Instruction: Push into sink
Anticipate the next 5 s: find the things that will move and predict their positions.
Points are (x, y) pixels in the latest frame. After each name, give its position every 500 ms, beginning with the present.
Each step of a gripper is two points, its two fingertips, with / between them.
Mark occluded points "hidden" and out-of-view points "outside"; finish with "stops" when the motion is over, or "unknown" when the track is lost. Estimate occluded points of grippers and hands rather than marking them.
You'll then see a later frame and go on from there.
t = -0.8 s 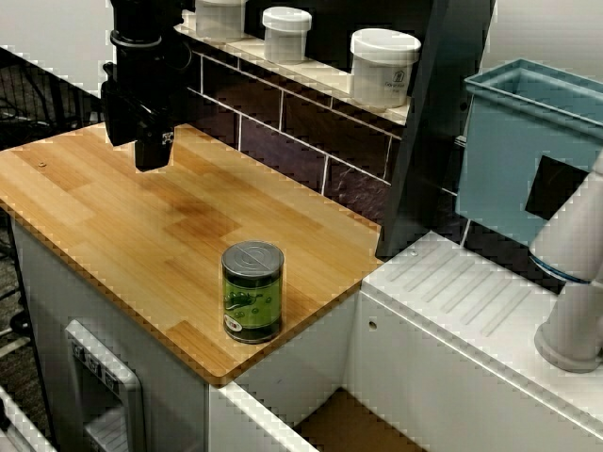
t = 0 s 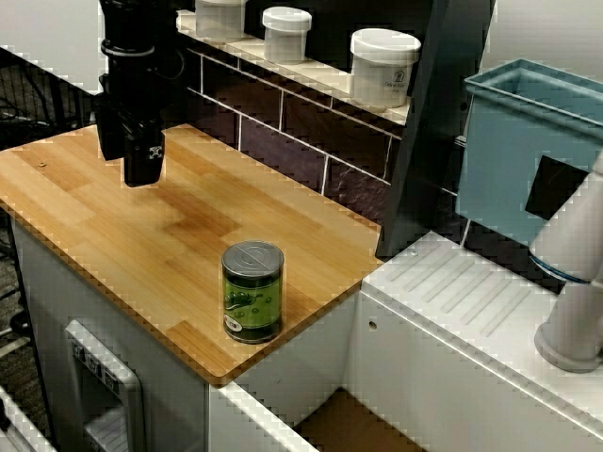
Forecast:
green tin can: (253, 292) (253, 292) (253, 292) (253, 292) (253, 292) (253, 292) (255, 293) (275, 295) (283, 345) (285, 406) (286, 443)
black robot gripper: (115, 156)/(142, 183) (116, 178)/(140, 209) (122, 192)/(147, 226) (130, 201)/(155, 238) (133, 201)/(158, 238) (144, 220)/(174, 262) (159, 227)/(190, 268) (192, 234)/(226, 276) (227, 250)/(261, 295) (259, 267)/(292, 315) (279, 277)/(311, 327)

